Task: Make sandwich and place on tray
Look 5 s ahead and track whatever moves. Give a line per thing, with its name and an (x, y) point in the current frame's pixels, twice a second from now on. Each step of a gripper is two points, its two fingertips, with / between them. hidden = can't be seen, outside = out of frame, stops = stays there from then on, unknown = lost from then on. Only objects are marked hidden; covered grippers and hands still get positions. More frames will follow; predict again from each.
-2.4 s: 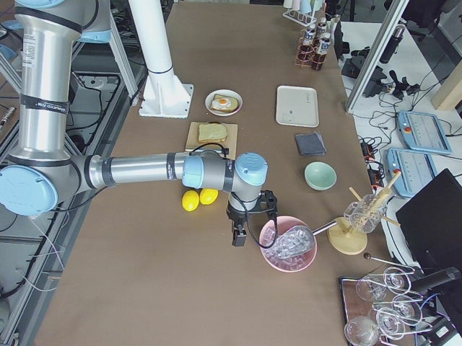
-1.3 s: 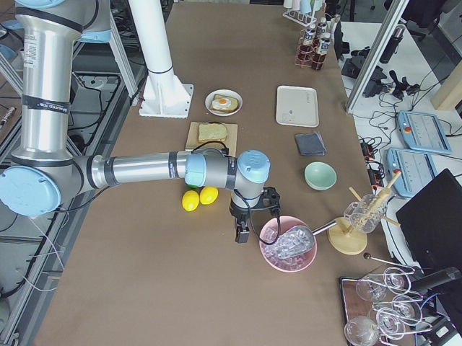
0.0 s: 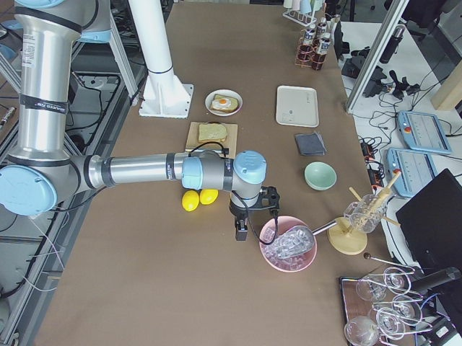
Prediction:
robot's left gripper: outside/(256, 1) outside outside outside/(273, 4) (273, 14)/(270, 19) (265, 32)/(264, 36) (262, 46)/(261, 49) stops
robot's right gripper: (236, 213)/(238, 237) (245, 204)/(250, 228) (260, 190)/(267, 213) (264, 173)/(271, 196) (261, 151)/(263, 173) (243, 134)/(242, 153) (219, 127)/(217, 144) (208, 132)/(207, 143) (202, 135)/(201, 145) stops

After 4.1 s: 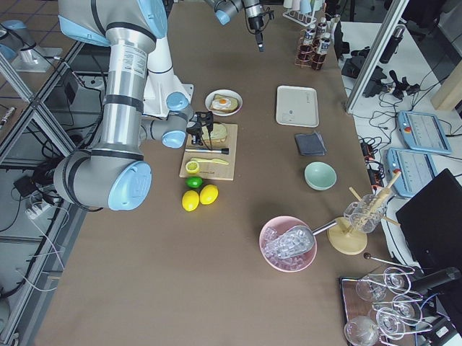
plain bread slice: (213, 133) (213, 132) (213, 132) (213, 132) (218, 121) (223, 110) (224, 103) (224, 100) stops
robot's right gripper: (201, 135)/(201, 145) (201, 136)/(200, 146) (202, 137)/(201, 145) (201, 140)/(201, 142) (206, 129)/(205, 131) (210, 116)/(210, 117) (213, 99)/(213, 100) (213, 97)/(213, 98) (213, 99)/(213, 100) (214, 99)/(214, 100) (215, 103)/(215, 104)

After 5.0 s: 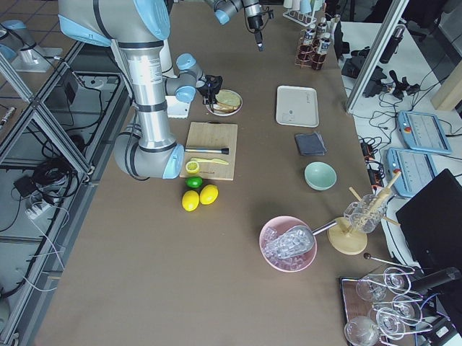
robot's left gripper: (261, 48)/(260, 51) (261, 49)/(260, 51) (257, 52)/(256, 55) (247, 63)/(247, 66) (235, 75)/(234, 79) (229, 84)/(229, 87) (228, 87)/(227, 91) (227, 90)/(226, 93) stops
robot's right gripper: (215, 102)/(215, 103) (217, 100)/(215, 108) (230, 96)/(227, 110) (252, 104)/(250, 118) (269, 113)/(270, 129) (274, 129)/(277, 147) (273, 133)/(276, 151) stops

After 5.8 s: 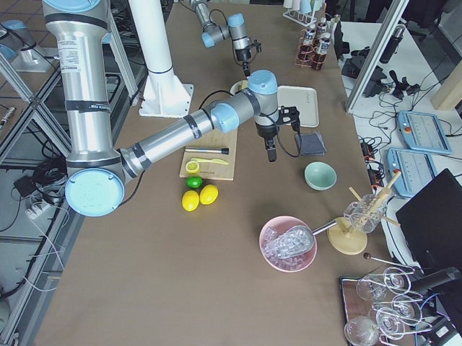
plain bread slice: (251, 89) (270, 92) (290, 95) (303, 98) stops
white round plate: (248, 92) (267, 95) (285, 98) (298, 101) stops
robot's left gripper: (247, 84)/(247, 84) (272, 82)/(272, 82) (291, 86)/(291, 86) (296, 87)/(296, 87) (295, 88)/(296, 89) (294, 83)/(295, 88) (280, 70)/(280, 75) (266, 54)/(265, 59) (265, 35)/(262, 40) (264, 13)/(260, 18) (263, 1)/(259, 6)
robot's right gripper: (269, 141)/(273, 160) (265, 151)/(270, 170) (266, 153)/(271, 172) (266, 154)/(270, 173) (266, 154)/(270, 173) (265, 154)/(269, 174) (259, 164)/(262, 184) (255, 173)/(256, 195) (242, 205)/(245, 229) (232, 221)/(233, 246) (230, 235)/(231, 261)

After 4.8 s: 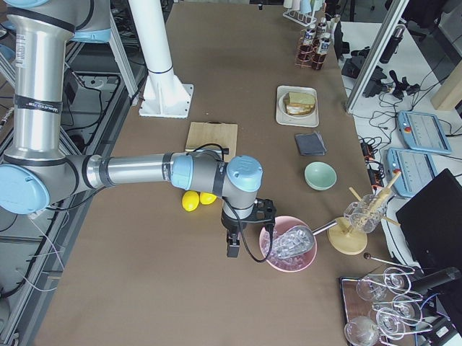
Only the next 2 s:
robot's left gripper: (263, 4)/(259, 9) outside/(258, 3) outside/(254, 1) outside outside
robot's right gripper: (230, 230)/(231, 256) (231, 238)/(232, 264) stops

